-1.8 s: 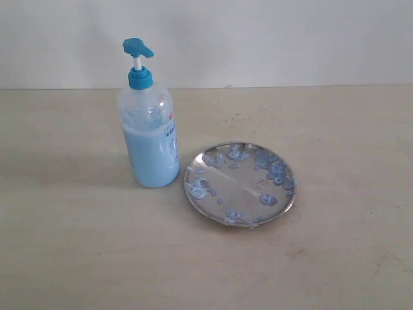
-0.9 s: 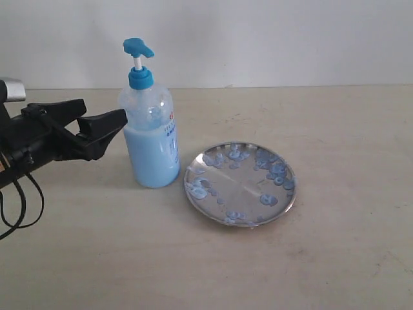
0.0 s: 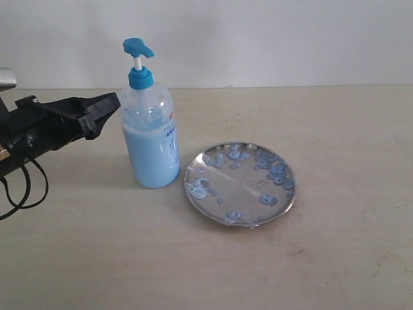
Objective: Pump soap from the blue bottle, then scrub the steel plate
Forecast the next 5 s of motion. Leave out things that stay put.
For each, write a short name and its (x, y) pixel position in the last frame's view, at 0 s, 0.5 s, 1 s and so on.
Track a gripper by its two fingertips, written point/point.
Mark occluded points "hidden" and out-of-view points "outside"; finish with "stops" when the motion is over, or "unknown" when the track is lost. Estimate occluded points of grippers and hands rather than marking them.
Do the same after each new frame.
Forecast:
blue soap pump bottle: (149, 125) (149, 125) (149, 125) (147, 120) (149, 116) (166, 114) (175, 114) stops
robot's left gripper: (82, 100)/(118, 98) (115, 112)/(152, 134) (102, 93)/(145, 123) (140, 102)/(171, 134) (147, 100)/(173, 126) (157, 98)/(181, 127) (179, 98)/(202, 132) stops
robot's right gripper: outside outside outside outside outside outside outside (178, 18)/(178, 18) (168, 18)/(168, 18) (171, 34)/(171, 34) (170, 29)/(170, 29)

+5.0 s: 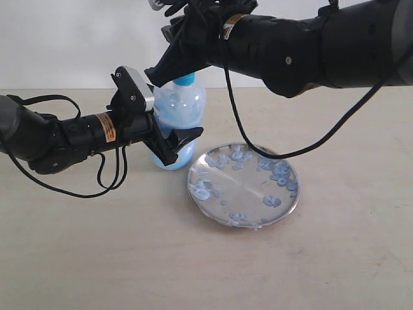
blue soap pump bottle: (178, 114) (179, 115) (176, 114) (173, 113) (169, 112) (164, 111) stops
robot's left gripper: (179, 97)/(201, 131) (179, 97)/(201, 131) (178, 96)/(201, 130) (177, 95)/(200, 129) (164, 92)/(193, 115) (163, 95)/(192, 114) (155, 90)/(192, 113) outside/(141, 23) outside outside outside
robot's right gripper: (170, 29)/(170, 29) (171, 30)/(171, 30) (169, 36)/(169, 36) (168, 38)/(168, 38) outside outside outside outside (313, 111)/(314, 111) (262, 52)/(262, 51) (215, 179)/(215, 179)

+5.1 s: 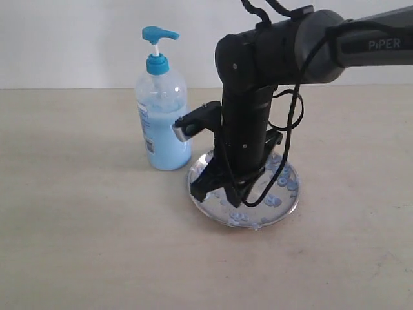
robot's right gripper: (229, 195)/(229, 195) (247, 195)/(247, 195) (262, 178)/(262, 178) (254, 166)/(254, 166) (272, 147)/(272, 147) (268, 155)/(268, 155) (330, 29)/(331, 29) outside outside outside outside

